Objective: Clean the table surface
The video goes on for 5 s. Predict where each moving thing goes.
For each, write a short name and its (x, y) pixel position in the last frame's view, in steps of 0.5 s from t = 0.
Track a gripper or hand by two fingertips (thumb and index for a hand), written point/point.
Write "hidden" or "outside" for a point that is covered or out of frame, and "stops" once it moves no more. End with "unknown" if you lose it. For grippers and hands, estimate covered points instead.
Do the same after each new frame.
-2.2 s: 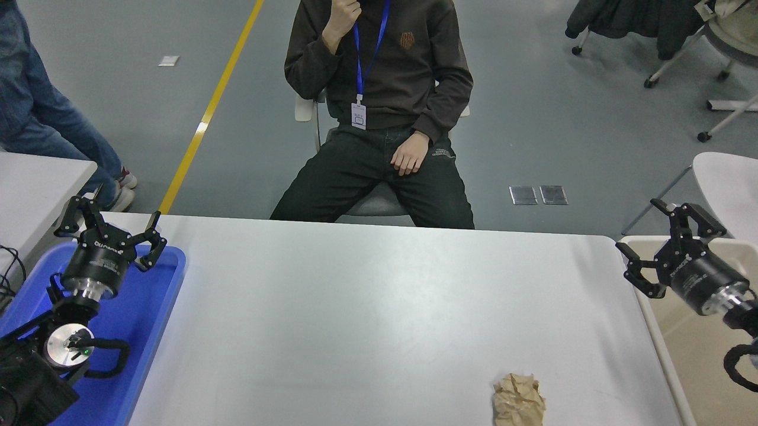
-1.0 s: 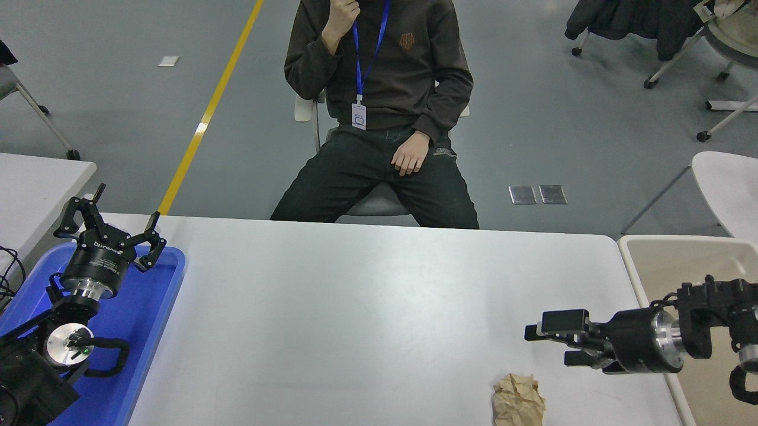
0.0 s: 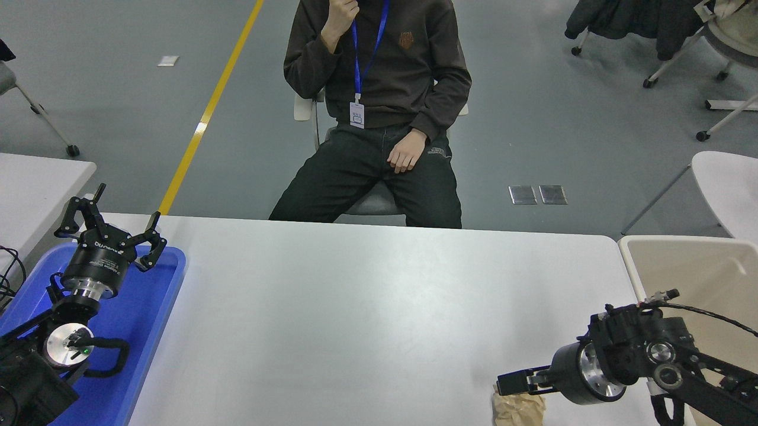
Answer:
crumpled brown paper: (519, 404) (519, 404) (516, 403) (512, 402) (514, 402) (516, 402) (535, 392) (563, 355) (587, 303) (626, 250) (695, 222)
robot's right gripper: (495, 387)/(541, 384) (491, 403)/(537, 397) (486, 406)/(531, 400) (489, 410)/(530, 404) (488, 410)/(529, 405) (507, 412)/(507, 412) (519, 400)/(519, 400) (544, 367)/(544, 367) (552, 310)/(552, 310) (589, 255)/(589, 255) (665, 215)/(665, 215)

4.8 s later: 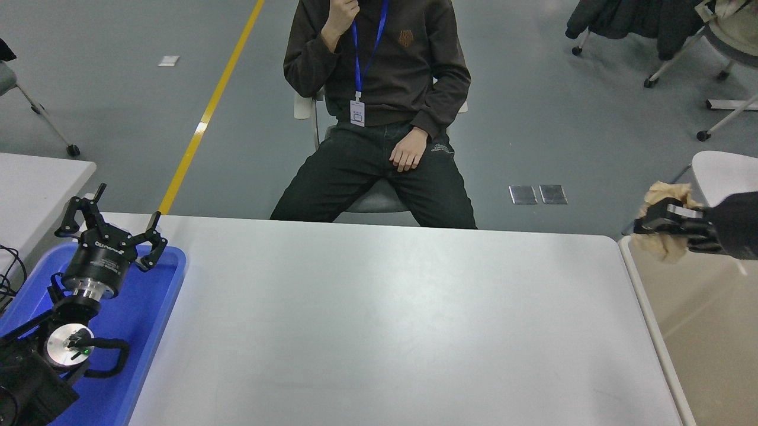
crumpled brown paper: (663, 222) (738, 221) hidden hidden (753, 334) (746, 327) (737, 321) hidden hidden hidden hidden
bystander's hand: outside outside outside outside outside outside (11, 26)/(9, 34) (19, 46)/(18, 55) (31, 50)/(27, 58) stops
robot's right gripper: (630, 227)/(630, 227) (721, 218)/(721, 218) outside outside outside (746, 309)/(746, 309) (736, 284)/(757, 328) (744, 279)/outside outside/(756, 298) (732, 202)/(692, 239) (665, 172)/(621, 204)

